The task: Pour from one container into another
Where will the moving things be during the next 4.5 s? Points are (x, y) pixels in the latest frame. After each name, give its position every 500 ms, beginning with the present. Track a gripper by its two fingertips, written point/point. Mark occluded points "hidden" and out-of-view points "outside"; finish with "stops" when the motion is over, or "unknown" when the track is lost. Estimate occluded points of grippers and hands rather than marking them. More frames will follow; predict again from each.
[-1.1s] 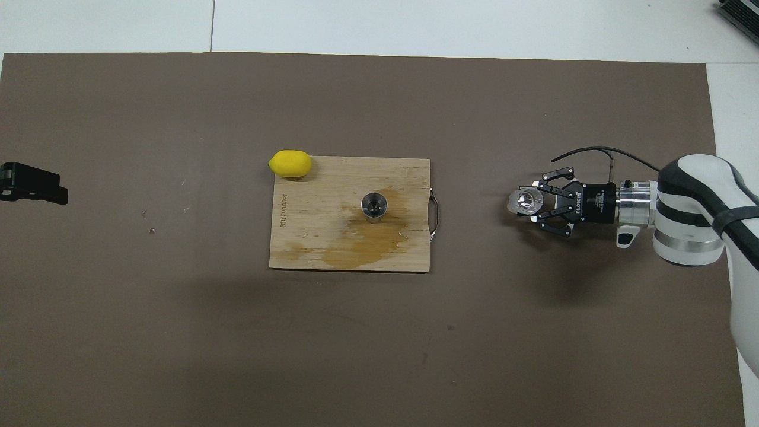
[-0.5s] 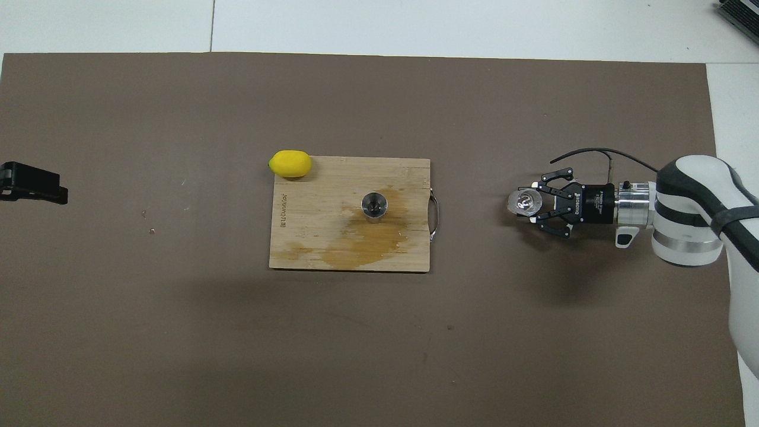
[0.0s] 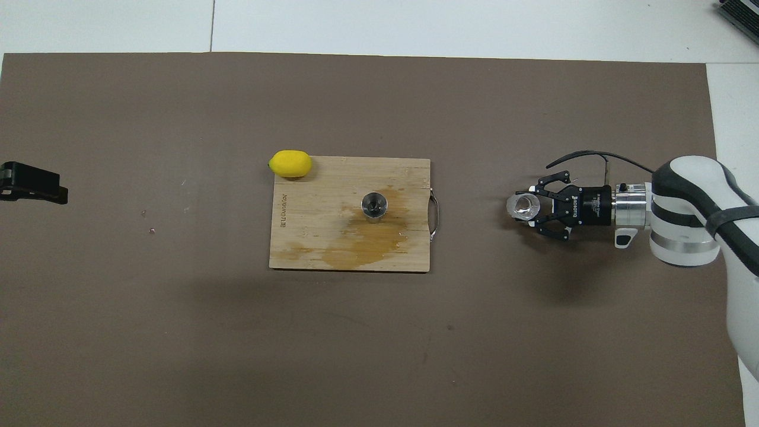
right gripper: (516, 193)/(519, 222) (522, 188)/(524, 234) (538, 185)/(544, 234) (577, 193)/(597, 242) (606, 168)/(620, 211) (661, 161)/(670, 199) (717, 170)/(726, 209) (726, 175)/(736, 214) stops

